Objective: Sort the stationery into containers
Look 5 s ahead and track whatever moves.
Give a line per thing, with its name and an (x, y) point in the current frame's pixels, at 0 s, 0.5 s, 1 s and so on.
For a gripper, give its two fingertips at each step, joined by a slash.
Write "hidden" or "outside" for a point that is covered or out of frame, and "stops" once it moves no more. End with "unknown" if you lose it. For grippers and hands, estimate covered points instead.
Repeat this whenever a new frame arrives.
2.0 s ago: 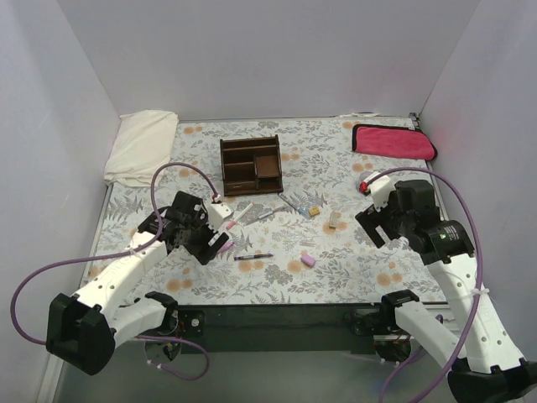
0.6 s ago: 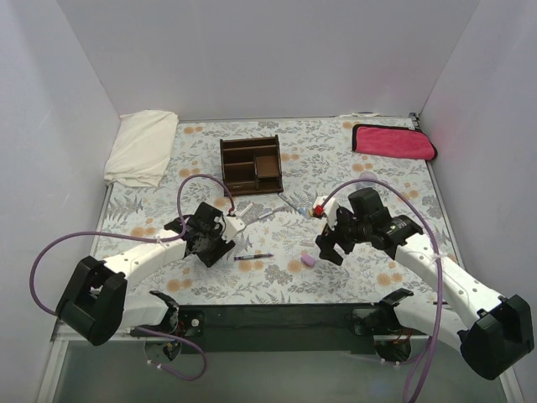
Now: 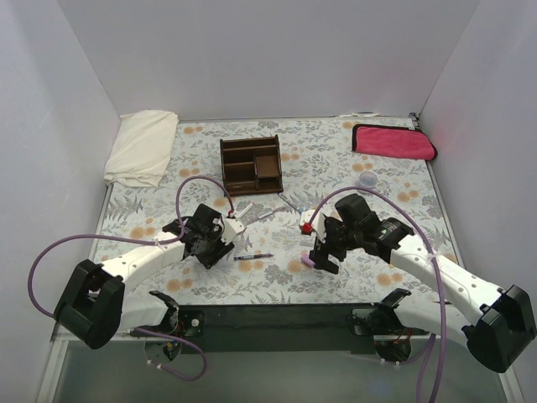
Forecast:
pink highlighter body: hidden (223, 250) (222, 250) (221, 249) (221, 249) (225, 241) (233, 229) (240, 219) (254, 222) (261, 217) (260, 217)
pink highlighter cap: (308, 260) (308, 260) hidden hidden hidden hidden hidden hidden (289, 208) (285, 194) (288, 200)
robot's left gripper: (210, 254)/(216, 262) (213, 255)/(217, 261) (210, 255)/(215, 260) (208, 256)/(213, 260) (208, 256)/(213, 260) (208, 256)/(213, 260) (221, 245)/(225, 250) (227, 224)/(231, 229) (243, 231)/(245, 234) (253, 227)/(254, 227) (252, 228)/(252, 229)
robot's right gripper: (314, 266)/(318, 241) (315, 263)/(317, 238) (309, 266)/(312, 246) (303, 270)/(307, 251) (306, 268)/(311, 252) (306, 259)/(306, 258) (305, 243)/(305, 239) (306, 214)/(306, 210) (293, 207)/(293, 204) (287, 190)/(288, 188) (285, 201)/(285, 199)

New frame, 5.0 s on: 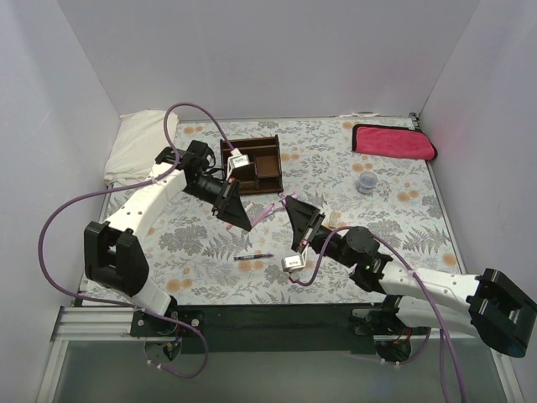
pink highlighter body: (259, 217) (263, 221) (267, 225) (268, 225) stops
pink highlighter cap: (288, 200) (289, 201) (289, 202) (289, 207) (288, 209) (287, 212) (285, 218) (286, 222) stops
robot's left gripper: (252, 227)/(252, 228) (257, 235)/(257, 236) (259, 236)/(259, 236) (259, 237)/(259, 237) (261, 235)/(261, 235) (262, 234)/(263, 234) (263, 234)/(264, 233) (262, 228)/(262, 227) (264, 234)/(265, 232) stops
robot's right gripper: (285, 200)/(285, 198) (285, 203)/(285, 201) (286, 204)/(286, 202) (285, 210)/(285, 208) (283, 212)/(283, 210) (282, 215)/(281, 213) (283, 218)/(283, 216) (285, 223)/(285, 220) (282, 223)/(282, 219) stops

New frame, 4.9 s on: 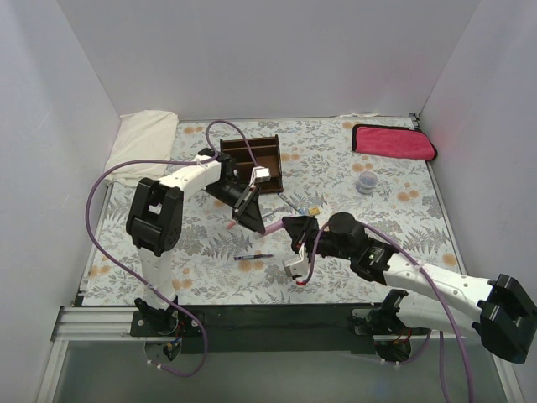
pink highlighter body: (269, 228) (269, 229) (267, 235) (262, 231) (258, 225) (256, 220) (257, 221) (257, 217) (260, 218) (259, 215) (255, 220)
pink highlighter cap: (284, 222) hidden hidden hidden hidden (268, 216) (268, 216) (268, 213) (270, 214) (268, 210) (261, 213)
robot's left gripper: (266, 234)/(267, 232) (265, 234)/(267, 233) (263, 237)/(264, 236) (254, 232)/(256, 234) (253, 234)/(254, 236) (252, 235)/(253, 237) (252, 237)/(253, 239) (254, 235)/(255, 236) (255, 235)/(256, 237) (257, 234)/(258, 235) (253, 241)/(254, 242)
robot's right gripper: (282, 224)/(281, 221) (282, 225)/(281, 222) (278, 231)/(277, 228) (272, 226)/(271, 223) (270, 225)/(268, 221) (268, 217)/(267, 213) (268, 217)/(267, 213) (268, 217)/(267, 213) (269, 218)/(268, 214) (267, 214)/(266, 209) (261, 216)/(259, 213)

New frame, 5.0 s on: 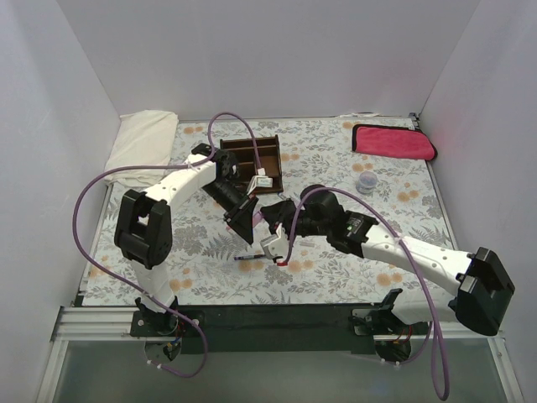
pink highlighter body: (255, 220) (258, 222) (266, 202) (248, 181) (241, 163) (252, 156) (257, 151) (257, 147) (247, 144) (233, 141) (233, 151)
pink highlighter cap: (261, 213) hidden (272, 194) (252, 171) (245, 152) (255, 144) (260, 139) (259, 136) (247, 132) (232, 128) (230, 139)
robot's left gripper: (253, 242)/(254, 243) (256, 244)/(256, 245) (264, 228)/(264, 230) (250, 213)/(251, 214) (248, 185)/(249, 187) (259, 174)/(259, 175) (269, 173)/(268, 174) (269, 171)/(269, 172) (232, 163)/(241, 168) (177, 174)/(196, 178) (180, 179)/(198, 182)
robot's right gripper: (261, 217)/(259, 213) (259, 230)/(257, 227) (248, 246)/(248, 246) (269, 203)/(276, 180) (284, 159)/(291, 153) (270, 151)/(270, 144) (256, 152)/(256, 145) (253, 149)/(253, 149) (244, 140)/(244, 140) (230, 135)/(231, 135) (231, 144)/(231, 144)

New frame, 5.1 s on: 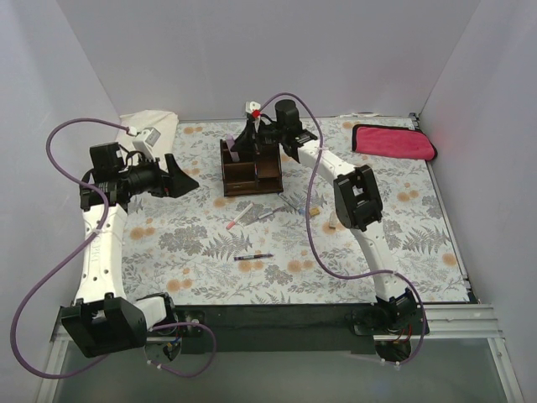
pink highlighter body: (233, 152) (239, 156) (246, 158) stops
pink highlighter cap: (230, 141) (237, 149) (246, 155) (250, 157) stops
dark purple pen: (253, 256) (253, 256) (253, 256) (253, 256) (253, 256) (253, 256) (253, 252) (253, 251) (253, 250) (254, 249) (252, 245)
robot's left gripper: (180, 181)/(198, 183) (175, 182)/(196, 185) (188, 190)/(206, 202) (238, 237)/(243, 255) (250, 242)/(255, 258) (249, 244)/(254, 258) (247, 248)/(250, 257) (250, 250)/(252, 254) (251, 252)/(252, 254) (251, 251)/(252, 253) (251, 243)/(252, 245)
robot's right gripper: (231, 147)/(231, 146) (236, 155)/(238, 145) (254, 147)/(258, 131) (305, 198)/(307, 184) (309, 224)/(312, 209) (310, 224)/(314, 209) (316, 248)/(318, 237) (308, 250)/(309, 238) (308, 251)/(309, 240) (309, 256)/(311, 245) (287, 249)/(285, 237)

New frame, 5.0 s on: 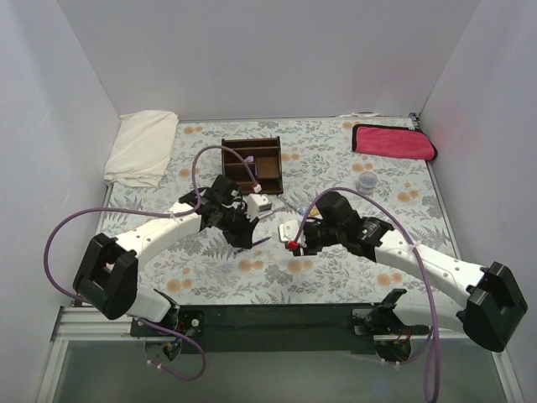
dark purple pen: (252, 245) (259, 239) (260, 238) (261, 238) (261, 237) (262, 236) (262, 235) (261, 236) (259, 241) (252, 239) (248, 235)
robot's left gripper: (250, 245)/(252, 247) (258, 239)/(259, 240) (260, 237)/(260, 238) (260, 241)/(261, 242) (263, 235)/(264, 236) (263, 236)/(265, 239) (262, 242)/(264, 245) (262, 243)/(263, 245) (258, 252)/(259, 254) (245, 245)/(246, 246) (245, 243)/(246, 244)
robot's right gripper: (289, 249)/(287, 237) (277, 249)/(274, 236) (274, 243)/(272, 231) (273, 239)/(271, 227) (269, 236)/(268, 231) (267, 232)/(267, 232) (267, 229)/(267, 229) (268, 232)/(267, 226) (293, 236)/(296, 219) (302, 251)/(303, 246) (305, 249)/(306, 245)

